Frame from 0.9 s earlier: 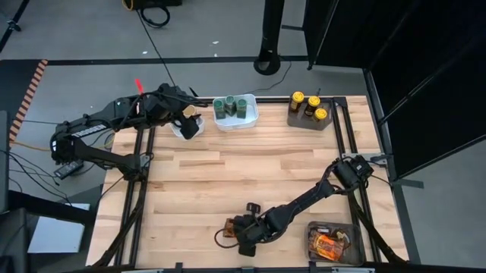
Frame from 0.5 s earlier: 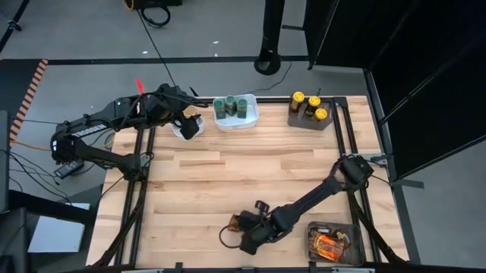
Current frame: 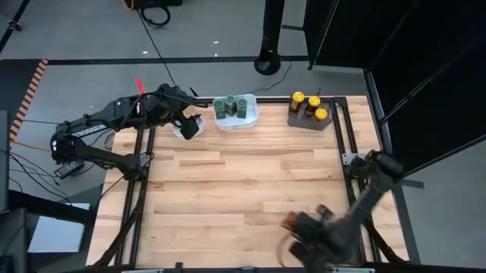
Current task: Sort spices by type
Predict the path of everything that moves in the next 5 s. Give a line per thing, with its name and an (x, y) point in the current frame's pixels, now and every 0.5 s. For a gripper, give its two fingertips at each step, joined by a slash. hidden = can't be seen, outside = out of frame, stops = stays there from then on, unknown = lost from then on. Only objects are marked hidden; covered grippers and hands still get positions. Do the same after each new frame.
orange-brown spice packet: (291, 221) (331, 231) (322, 237) stops
robot's left gripper: (189, 99)/(200, 114) (189, 99)/(200, 114) (190, 99)/(201, 113) (199, 119)/(191, 142) (143, 114)/(133, 140) (161, 146)/(146, 166) (152, 173)/(131, 187) (154, 181)/(134, 194) (161, 187)/(141, 199) (163, 189)/(144, 200) (185, 172)/(172, 186)
robot's right gripper: (297, 227)/(297, 226) (341, 240)/(342, 238) (322, 240)/(329, 232) (314, 167)/(316, 151) (352, 156)/(345, 142) (363, 173)/(352, 163) (353, 180)/(343, 170) (344, 206)/(333, 196) (321, 199)/(313, 187) (312, 186)/(307, 171) (312, 186)/(307, 171)

